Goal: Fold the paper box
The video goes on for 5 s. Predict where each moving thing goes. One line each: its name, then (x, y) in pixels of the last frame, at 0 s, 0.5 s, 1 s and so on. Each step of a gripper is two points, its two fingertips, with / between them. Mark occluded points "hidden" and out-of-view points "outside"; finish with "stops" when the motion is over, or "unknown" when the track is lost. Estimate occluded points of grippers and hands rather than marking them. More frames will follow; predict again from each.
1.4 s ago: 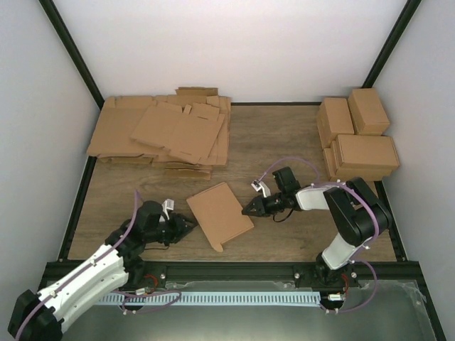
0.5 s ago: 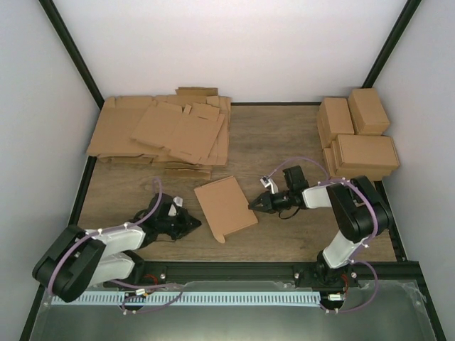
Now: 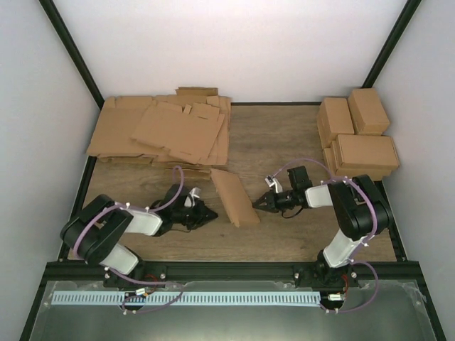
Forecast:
brown cardboard box: (235, 198) (237, 196) (240, 193) (239, 192) (234, 193) (230, 195) (234, 198) (233, 200) (226, 205) stops
robot's left gripper: (217, 215)/(217, 215) (240, 206)/(240, 206) (237, 214)/(237, 214) (216, 193)/(217, 193) (212, 215)/(212, 215) (228, 220)/(229, 220) (234, 227)/(235, 227) (234, 228)/(235, 228) (218, 219)/(221, 219) (201, 205)/(205, 204) (198, 195)/(204, 194)
robot's right gripper: (254, 206)/(254, 206) (252, 207)/(254, 207) (248, 201)/(251, 201) (245, 199)/(248, 199) (236, 194)/(239, 194) (228, 199)/(231, 198) (230, 203)/(233, 202) (229, 204)/(232, 202) (230, 200)/(234, 198) (240, 189)/(246, 187) (232, 168)/(253, 159)

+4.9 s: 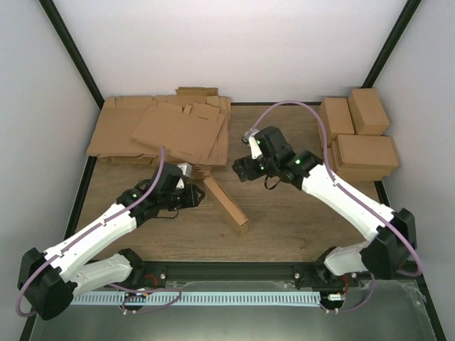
brown cardboard box: (227, 205) (227, 205) (227, 205) (227, 205) (227, 205) (227, 205) (227, 205) (227, 205) (222, 203) (219, 201) (218, 201)
robot's left gripper: (198, 195)/(204, 194) (186, 183)/(198, 182) (169, 179)/(194, 178) (160, 175)/(186, 176) (160, 175)/(187, 176) (160, 175)/(187, 177) (161, 176)/(188, 178) (160, 174)/(187, 176) (161, 173)/(188, 175) (162, 173)/(189, 176) (165, 173)/(192, 176)
robot's right gripper: (233, 168)/(254, 159) (219, 175)/(243, 162) (221, 176)/(243, 162) (213, 192)/(235, 177) (216, 196)/(238, 181) (220, 203)/(238, 189) (223, 210)/(237, 199) (225, 209)/(234, 201) (224, 208)/(228, 201) (223, 207)/(224, 199) (226, 208)/(225, 197)

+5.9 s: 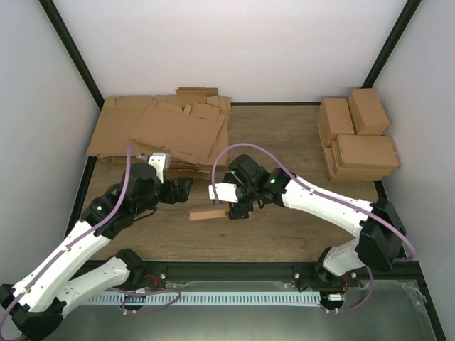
brown cardboard box: (220, 212) (219, 207) (219, 202) (218, 199) stops
robot's left gripper: (166, 177)/(192, 180) (167, 179)/(193, 181) (173, 181)/(198, 183) (177, 186)/(202, 188) (177, 188)/(199, 190) (175, 189)/(197, 192) (179, 191)/(195, 193) (181, 190)/(191, 191) (178, 192)/(190, 193) (182, 193)/(187, 193) (182, 193)/(191, 194)
robot's right gripper: (227, 213)/(224, 185) (227, 206)/(226, 179) (226, 195)/(227, 168) (225, 189)/(227, 162) (223, 188)/(225, 161) (214, 179)/(226, 151) (221, 182)/(240, 166) (240, 179)/(257, 169) (248, 185)/(259, 178) (246, 187)/(255, 182) (243, 189)/(252, 183)

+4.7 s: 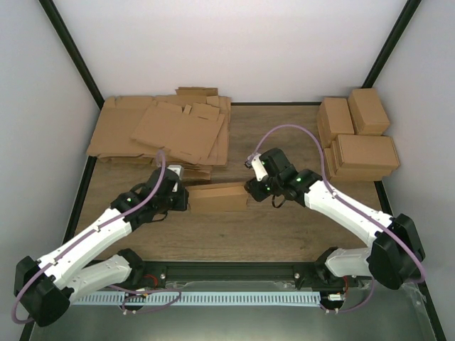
robot's left gripper: (182, 193)/(188, 194) (179, 191)/(192, 193) (180, 191)/(190, 192) (186, 192)/(189, 192) (186, 192)/(189, 192) (188, 192)/(188, 192) (189, 191)/(190, 191) stops
robot's right gripper: (246, 187)/(254, 182) (243, 188)/(253, 181) (244, 187)/(255, 180) (245, 188)/(252, 183) (249, 187)/(257, 182) (251, 186)/(258, 182) (251, 186)/(258, 181) (247, 179)/(256, 174) (250, 178)/(259, 171) (249, 180)/(255, 175) (251, 181)/(252, 180)

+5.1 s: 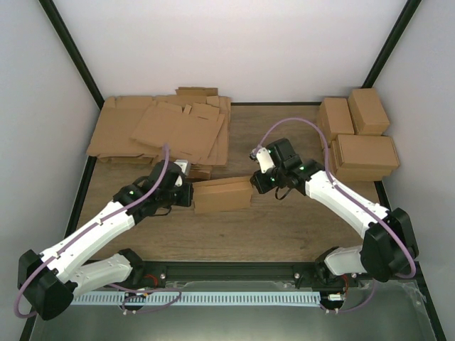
robot's left gripper: (192, 190)/(193, 190) (192, 191)/(192, 191) (190, 191)/(190, 191) (181, 188)/(194, 190) (186, 185)/(195, 187) (185, 184)/(197, 187) (188, 185)/(196, 186) (193, 186)/(193, 187) stops

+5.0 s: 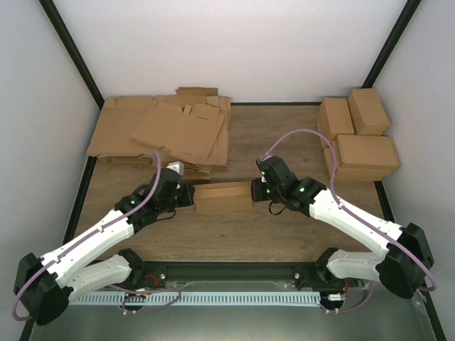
robot's right gripper: (253, 186)/(253, 186) (254, 187)/(254, 187) (255, 185)/(255, 185) (255, 186)/(255, 186) (255, 185)/(255, 185) (256, 185)/(256, 185) (257, 185)/(257, 185) (257, 185)/(257, 185) (256, 185)/(256, 185) (257, 186)/(258, 186) (254, 193)/(266, 191)

